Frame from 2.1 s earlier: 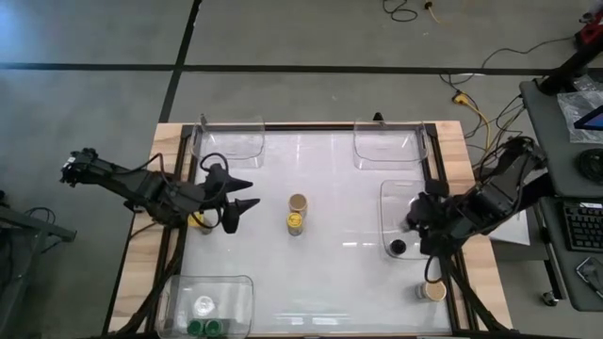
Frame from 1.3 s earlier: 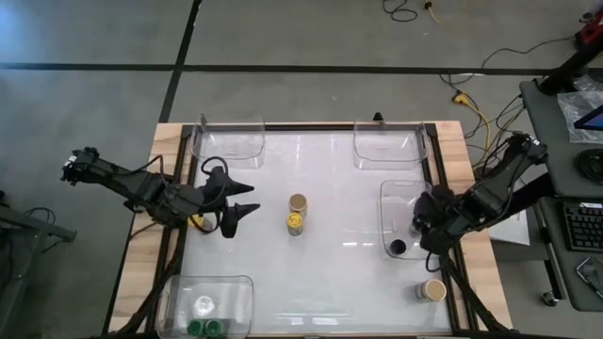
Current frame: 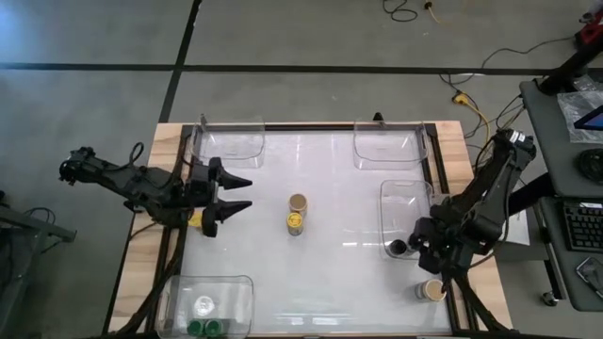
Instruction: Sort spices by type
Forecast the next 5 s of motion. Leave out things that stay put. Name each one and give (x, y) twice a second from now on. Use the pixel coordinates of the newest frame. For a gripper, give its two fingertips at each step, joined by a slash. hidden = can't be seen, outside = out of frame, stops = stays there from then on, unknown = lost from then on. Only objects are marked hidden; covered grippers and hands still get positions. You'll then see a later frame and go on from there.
robot's left gripper: (253, 184)/(252, 203) (251, 180)/(250, 199) (252, 181)/(251, 200) (252, 181)/(251, 200) (252, 182)/(251, 200) (253, 188)/(250, 207) (266, 214)/(261, 233) (261, 216)/(258, 235) (246, 201)/(248, 219) (237, 190)/(241, 206) (244, 191)/(250, 205)
robot's right gripper: (414, 247)/(416, 236) (412, 252)/(415, 240) (410, 254)/(414, 242) (410, 257)/(415, 242) (411, 258)/(416, 242) (413, 262)/(416, 244) (376, 246)/(381, 226) (334, 245)/(339, 224) (308, 241)/(313, 221) (294, 214)/(302, 195) (286, 220)/(289, 200)

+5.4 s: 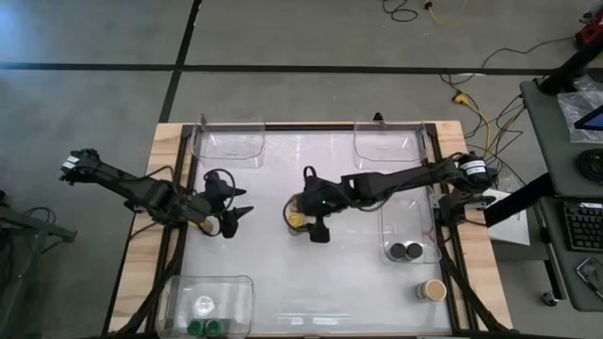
tan-lidded spice jar: (298, 206) (298, 206) (298, 206) (298, 206) (298, 206) (298, 206) (299, 203) (300, 201) (299, 198) (307, 187) (354, 156)
robot's left gripper: (247, 193)/(253, 207) (250, 198)/(257, 211) (251, 199)/(258, 212) (246, 198)/(253, 211) (246, 199)/(253, 212) (245, 199)/(252, 212) (244, 198)/(252, 212) (245, 199)/(252, 212) (243, 197)/(250, 210) (239, 200)/(243, 212) (237, 189)/(240, 203)
robot's right gripper: (297, 224)/(296, 204) (301, 201)/(301, 180) (290, 202)/(296, 182) (290, 205)/(299, 185) (290, 209)/(299, 189) (293, 207)/(301, 187) (295, 206)/(303, 187) (296, 205)/(303, 186) (295, 201)/(300, 187) (296, 190)/(300, 174) (352, 159)/(355, 142)

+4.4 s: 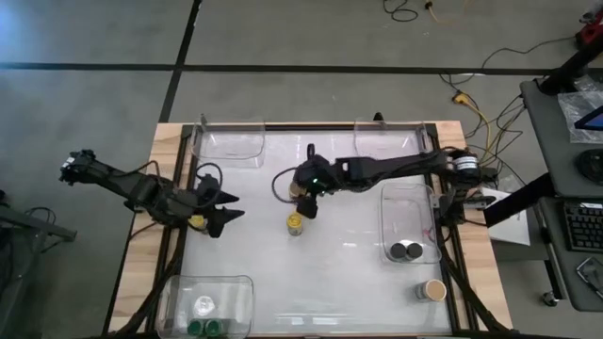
tan-lidded spice jar: (298, 193) (346, 163) (369, 140) (367, 141) (367, 148) (367, 151) stops
robot's left gripper: (240, 200)/(244, 213) (237, 191)/(241, 205) (235, 193)/(230, 209) (225, 199)/(214, 218) (221, 194)/(211, 215) (222, 191)/(214, 212) (222, 191)/(214, 212) (220, 190)/(212, 212) (224, 189)/(217, 211) (225, 185)/(219, 206) (229, 187)/(224, 209)
robot's right gripper: (293, 196)/(298, 181) (342, 166)/(346, 150) (372, 141)/(372, 125) (365, 142)/(364, 128) (368, 153)/(364, 140) (369, 154)/(364, 140) (369, 154)/(363, 138) (365, 152)/(361, 134) (371, 138)/(376, 120) (372, 130)/(373, 126) (370, 135)/(370, 135)

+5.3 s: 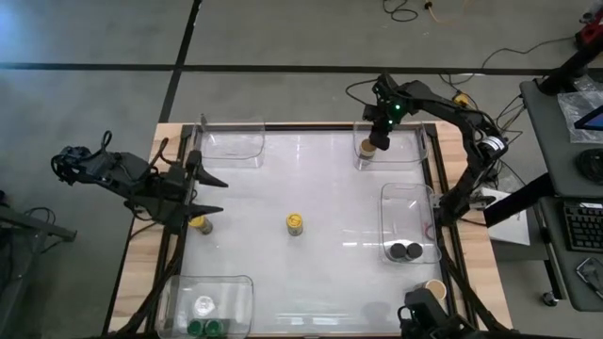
robot's left gripper: (229, 188)/(224, 209) (229, 188)/(224, 209) (234, 190)/(230, 210) (234, 175)/(235, 196) (237, 179)/(238, 200) (251, 189)/(249, 211) (252, 193)/(249, 216) stops
robot's right gripper: (369, 136)/(369, 136) (369, 137)/(369, 137) (367, 128)/(367, 128) (348, 180)/(348, 179) (356, 242)/(352, 227) (357, 284)/(355, 261) (386, 311)/(389, 281) (420, 334)/(427, 306) (439, 304)/(457, 286) (434, 301)/(452, 282) (428, 306)/(444, 287)

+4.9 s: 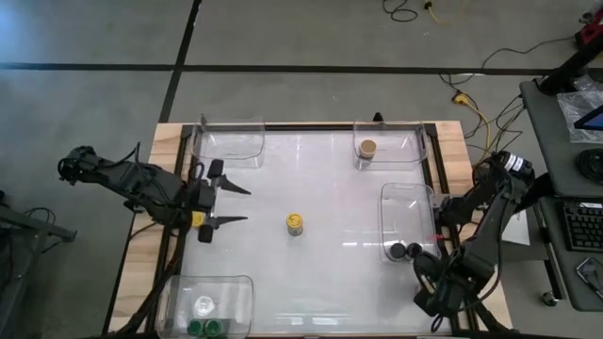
tan-lidded spice jar: (431, 291) hidden hidden (373, 259) (366, 199) (376, 153) (383, 146) (385, 149) (383, 153) (383, 154) hidden
robot's right gripper: (430, 302)/(447, 282) (428, 301)/(445, 285) (432, 311)/(443, 298) (386, 288)/(392, 273) (375, 205)/(379, 186) (384, 155)/(378, 137) (407, 141)/(396, 128) (398, 144)/(386, 133) (393, 153)/(382, 142) (390, 155)/(379, 142) (388, 154)/(379, 138)

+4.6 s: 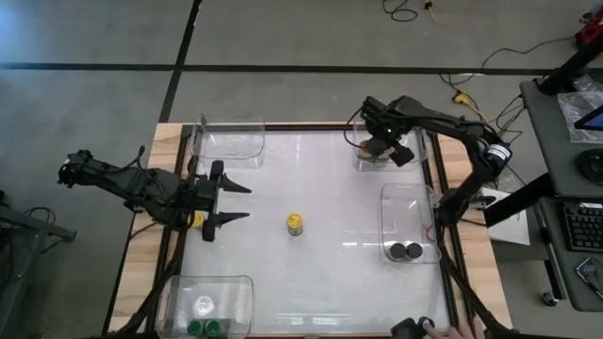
yellow-lidded spice jar: (295, 224) (295, 224) (295, 224) (295, 224) (295, 224) (295, 224) (295, 224) (293, 219) (281, 196) (270, 172) (247, 139)
robot's left gripper: (252, 193)/(250, 214) (257, 196)/(255, 216) (271, 211)/(268, 231) (282, 218)/(277, 238) (298, 213)/(288, 229) (301, 213)/(290, 227) (303, 212)/(289, 228) (303, 214)/(289, 229) (302, 216)/(294, 227) (281, 175)/(276, 189) (240, 118)/(243, 130)
robot's right gripper: (390, 154)/(380, 141) (383, 159)/(375, 142) (346, 197)/(341, 176) (331, 229)/(327, 204) (331, 261)/(330, 236) (333, 277)/(335, 253) stops

